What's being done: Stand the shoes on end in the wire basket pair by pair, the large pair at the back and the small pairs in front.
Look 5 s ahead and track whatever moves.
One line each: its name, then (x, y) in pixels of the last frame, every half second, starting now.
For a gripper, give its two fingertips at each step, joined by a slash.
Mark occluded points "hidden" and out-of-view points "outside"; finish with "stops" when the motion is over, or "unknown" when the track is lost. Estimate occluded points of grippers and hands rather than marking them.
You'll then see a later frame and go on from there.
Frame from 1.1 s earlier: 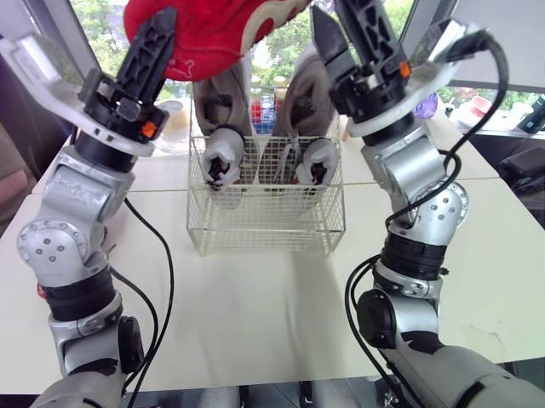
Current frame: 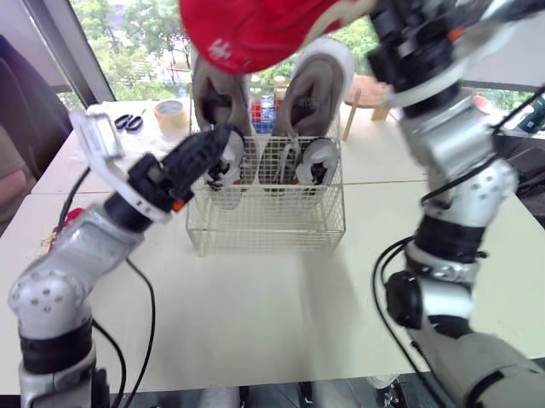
small red sneaker: (277, 17) (307, 122) (321, 192) (315, 202) (316, 202) (316, 202) (317, 202) (322, 203) stops
small red sneaker: (71, 255) (71, 255) (71, 255) (71, 255) (71, 255) (74, 243) (83, 212) (134, 150) (181, 150) (199, 155) (205, 153)
left gripper: (230, 127)/(209, 136) (228, 189)/(205, 187) (222, 226)/(195, 216) (172, 217)/(148, 214) (108, 212)/(93, 215) (108, 208)/(93, 204) (110, 178)/(98, 176) (136, 104)/(127, 114) (185, 107)/(175, 118) (211, 116)/(199, 126) (214, 111)/(202, 121)
right gripper: (360, 0)/(372, 0) (337, 89)/(344, 107) (321, 146)/(325, 181) (318, 151)/(331, 202) (312, 165)/(337, 225) (303, 185)/(323, 243) (301, 181)/(316, 238) (302, 176)/(313, 225) (307, 166)/(315, 208) (313, 162)/(318, 201) (314, 163)/(318, 201)

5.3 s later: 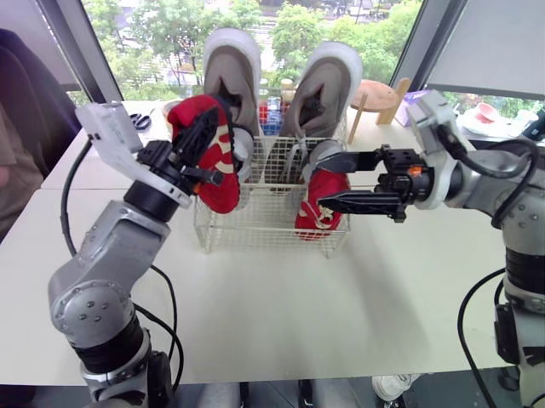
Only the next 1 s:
small red sneaker: (209, 151) (218, 189) (212, 202)
left gripper: (216, 108)/(204, 118) (236, 163)/(222, 170) (236, 198)/(223, 201)

